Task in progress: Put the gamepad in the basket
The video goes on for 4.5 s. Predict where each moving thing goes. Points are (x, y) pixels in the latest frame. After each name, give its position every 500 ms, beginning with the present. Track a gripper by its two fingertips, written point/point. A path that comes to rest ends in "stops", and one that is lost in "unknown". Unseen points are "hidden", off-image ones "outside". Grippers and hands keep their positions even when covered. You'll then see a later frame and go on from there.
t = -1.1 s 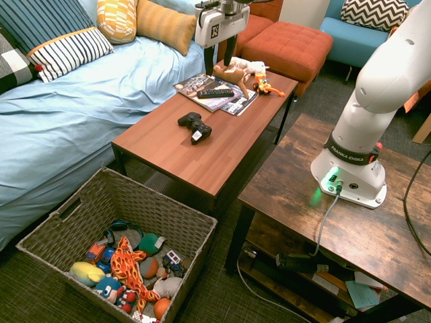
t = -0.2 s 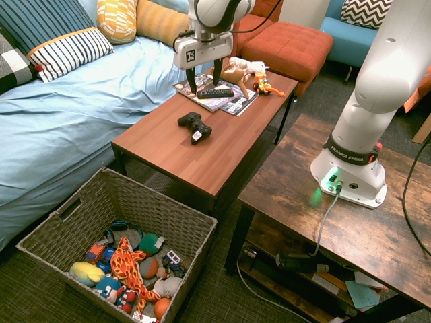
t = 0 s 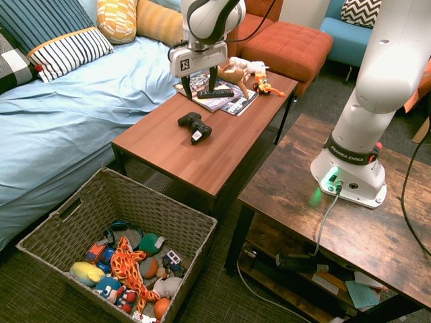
black gamepad: (195, 127) (195, 127) (195, 127) (195, 127) (195, 127) (182, 124) (155, 118) (130, 129) (123, 195) (132, 216)
robot gripper: (190, 100)/(211, 92) (189, 115)/(209, 106) (190, 124)/(208, 115) (189, 126)/(206, 119) (188, 129)/(203, 122) (174, 128)/(189, 122) (146, 123)/(162, 115) (121, 136)/(137, 126) (114, 202)/(126, 189) (120, 221)/(131, 207)

